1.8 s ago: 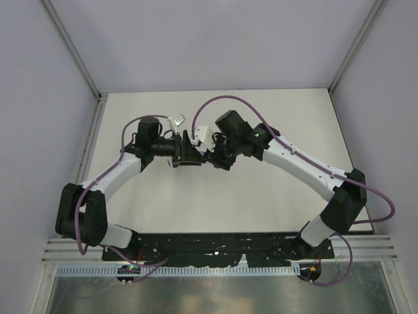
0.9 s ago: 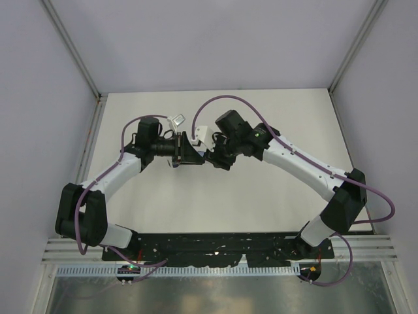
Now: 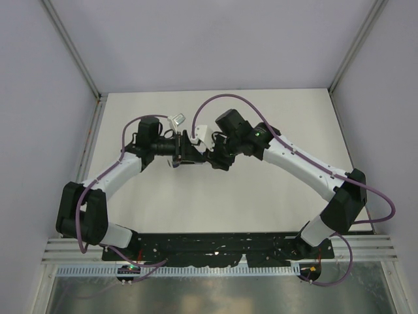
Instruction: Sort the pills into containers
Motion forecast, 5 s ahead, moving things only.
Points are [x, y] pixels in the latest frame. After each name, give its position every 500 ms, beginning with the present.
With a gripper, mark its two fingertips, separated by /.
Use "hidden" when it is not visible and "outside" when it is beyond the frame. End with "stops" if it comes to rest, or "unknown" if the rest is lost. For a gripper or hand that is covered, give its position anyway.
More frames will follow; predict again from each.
clear and blue pill organizer: [206, 158] [206, 158] [206, 158] [206, 158] [206, 160] [207, 164] [207, 165] [208, 163] [213, 157] [218, 150] [218, 145]
robot's left gripper: [203, 161]/[206, 159] [204, 160]/[206, 158] [205, 159]/[206, 158] [204, 160]/[206, 159] [203, 161]/[204, 161] [206, 165]/[206, 166] [206, 165]/[207, 166] [206, 165]/[207, 166] [211, 158]/[212, 157] [221, 148]/[223, 147] [220, 146]/[222, 144]
robot's right gripper: [214, 167]/[216, 156] [214, 167]/[216, 156] [212, 171]/[217, 153] [213, 168]/[218, 148] [217, 166]/[220, 148] [214, 175]/[214, 163] [213, 175]/[213, 169] [214, 176]/[215, 159] [221, 168]/[227, 149] [229, 161]/[238, 144] [230, 163]/[239, 145]

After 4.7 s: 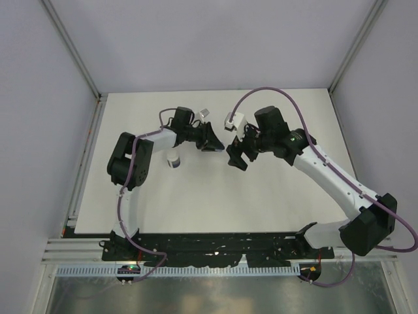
clear and blue pill organizer: [220, 148] [215, 145] [210, 145] [207, 145] stops
robot's left gripper: [221, 149]/[224, 147] [215, 146]/[218, 144] [206, 145]/[209, 143] [200, 147]/[207, 143] [192, 147]/[203, 141] [185, 142]/[199, 139] [172, 131]/[188, 132] [147, 131]/[168, 136] [130, 132]/[154, 138] [129, 142]/[153, 148] [128, 143]/[152, 148]
robot's right gripper: [229, 163]/[238, 145] [230, 164]/[239, 146] [230, 164]/[239, 146] [230, 165]/[239, 146] [230, 165]/[239, 146] [230, 164]/[240, 146] [244, 148]/[261, 133] [261, 137]/[282, 129] [267, 135]/[288, 131] [276, 132]/[299, 128] [286, 139]/[311, 137]

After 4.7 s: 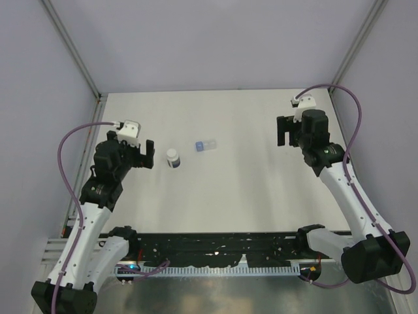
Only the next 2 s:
robot's right gripper: [281, 133]/[306, 130] [289, 137]/[314, 135] stops

